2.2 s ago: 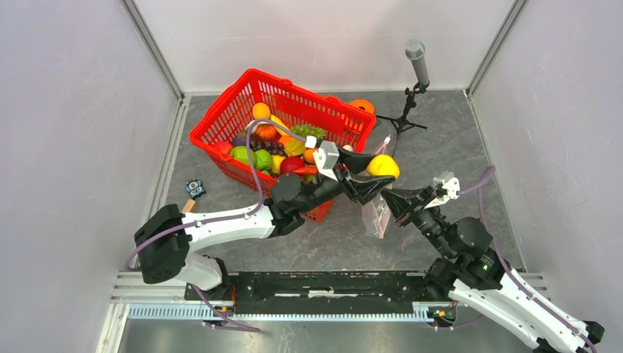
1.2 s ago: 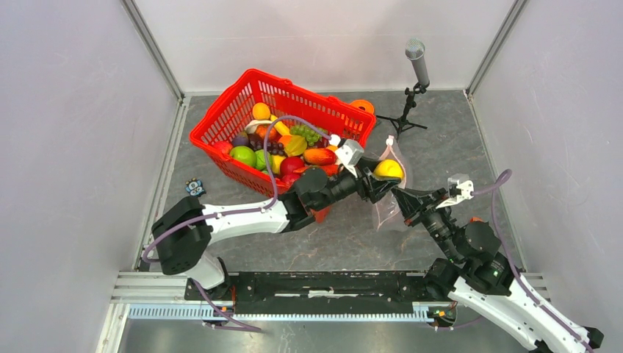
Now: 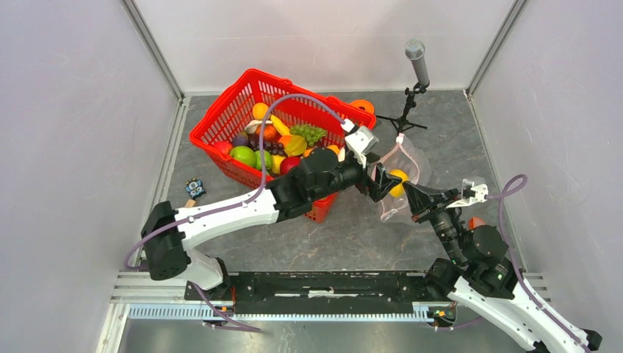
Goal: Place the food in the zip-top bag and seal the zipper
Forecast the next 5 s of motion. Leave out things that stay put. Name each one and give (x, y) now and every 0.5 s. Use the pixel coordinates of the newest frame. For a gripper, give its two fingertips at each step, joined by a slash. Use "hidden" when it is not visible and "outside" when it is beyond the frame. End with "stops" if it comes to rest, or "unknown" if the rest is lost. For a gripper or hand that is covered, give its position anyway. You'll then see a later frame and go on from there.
clear zip-top bag: (403, 181) (404, 177) (401, 173) (399, 169) (425, 174) (401, 185) (396, 185) stops
yellow lemon: (396, 182) (401, 202) (398, 200) (398, 198) (438, 207) hidden hidden hidden hidden hidden hidden
robot's left gripper: (382, 158)/(401, 179) (379, 166)/(399, 187) (392, 169)/(392, 169) (370, 153)/(370, 153) (394, 159)/(396, 161) (379, 164)/(393, 173) (357, 142)/(379, 157) (295, 129)/(322, 138) (278, 151)/(303, 160) (279, 173)/(303, 182) (281, 177)/(294, 183)
robot's right gripper: (404, 181)/(404, 181) (407, 180)/(407, 180) (403, 179)/(403, 179) (430, 174)/(430, 174) (463, 161)/(463, 161) (416, 178)/(416, 178) (407, 176)/(407, 176) (400, 179)/(400, 179) stops

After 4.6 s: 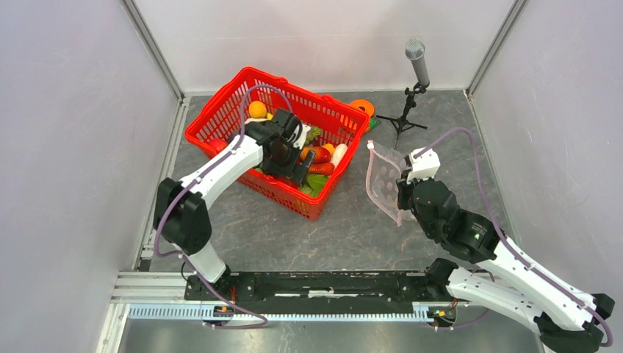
red tomato-like fruit: hidden (284, 176) (300, 158) (341, 158) (376, 176) (386, 171) (390, 186) (404, 185) stops
robot's left gripper: (279, 175)/(302, 185) (280, 175)/(294, 181) (279, 154)/(296, 160) (337, 144)/(348, 153) (375, 167)/(386, 177) (376, 163)/(393, 170) (375, 158)/(401, 168) (360, 152)/(387, 167) (298, 141)/(326, 150) (273, 161)/(299, 167) (279, 166)/(298, 170)

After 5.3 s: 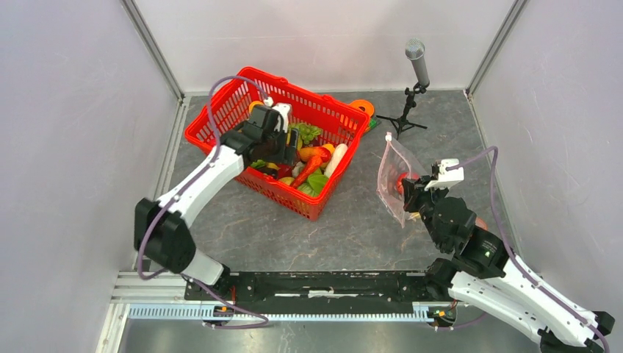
red apple: hidden (300, 142) (331, 146) (364, 161) (391, 175) (392, 181) hidden (398, 196) stops
robot's left gripper: (276, 156)/(296, 160) (286, 144)/(305, 148) (322, 147)/(335, 155) (365, 174)/(376, 189) (381, 166)/(395, 187) (375, 165)/(387, 187) (382, 161)/(396, 185) (372, 160)/(390, 187) (344, 143)/(366, 165) (295, 133)/(319, 141) (299, 162)/(316, 165)

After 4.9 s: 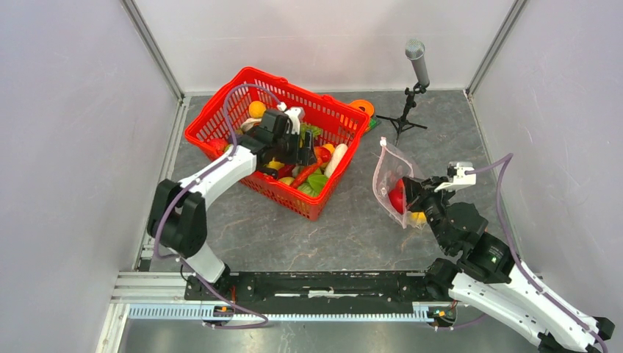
orange carrot: (307, 173) (300, 175) (310, 172) (319, 167) (332, 165) (365, 171) (378, 173) (382, 179) (389, 195) (393, 204) (393, 205)
robot's left gripper: (297, 158)/(316, 161) (303, 166)/(312, 167) (303, 154)/(312, 156) (305, 131)/(313, 132) (336, 139)/(341, 147) (370, 145)/(377, 153) (381, 148)/(390, 154) (381, 155)/(391, 161) (375, 157)/(396, 174) (328, 124)/(357, 140) (287, 147)/(312, 156)
robot's right gripper: (405, 176)/(405, 176) (401, 176)/(402, 176) (401, 176)/(402, 176) (401, 176)/(402, 176) (398, 176)/(399, 176) (398, 178)/(398, 178) (392, 177)/(392, 177) (397, 176)/(397, 176) stops

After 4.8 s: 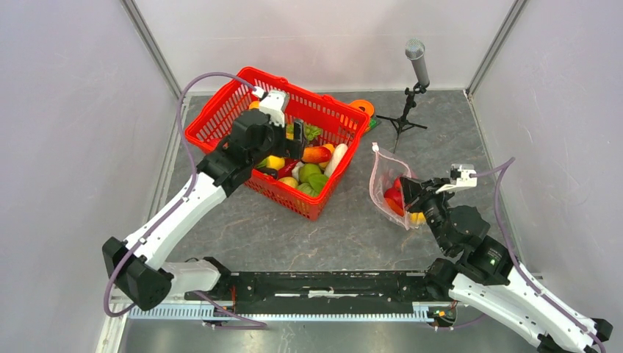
green leaf-shaped vegetable: (316, 181) (316, 181) (315, 181) (316, 177) (320, 165) (340, 161) (364, 172) (383, 185) (388, 195) (404, 211) (407, 214)
robot's left gripper: (280, 133)/(307, 141) (303, 165)/(325, 173) (313, 181)/(329, 187) (318, 181)/(327, 185) (310, 164)/(319, 168) (311, 142)/(320, 148) (358, 177)/(364, 186) (375, 177)/(382, 185) (376, 179)/(386, 189) (359, 164)/(378, 185) (305, 134)/(331, 146)

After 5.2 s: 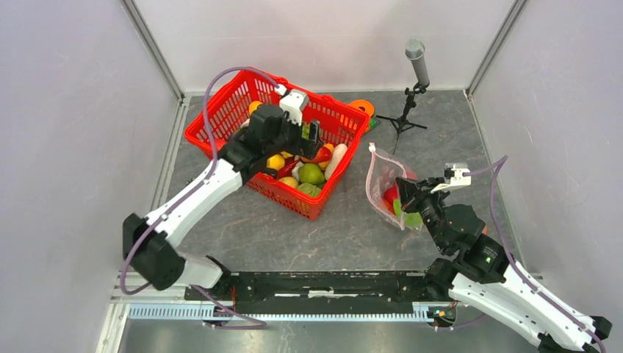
red-orange mango: (317, 154) (316, 154) (315, 152) (313, 133) (327, 134) (356, 154) (385, 174) (392, 197) stops
robot's left gripper: (298, 133)/(323, 143) (305, 144)/(324, 156) (309, 149)/(324, 160) (304, 139)/(317, 148) (322, 135)/(332, 145) (360, 154)/(366, 168) (389, 173)/(395, 187) (389, 174)/(401, 194) (382, 166)/(397, 189) (333, 139)/(356, 157) (306, 137)/(328, 143)

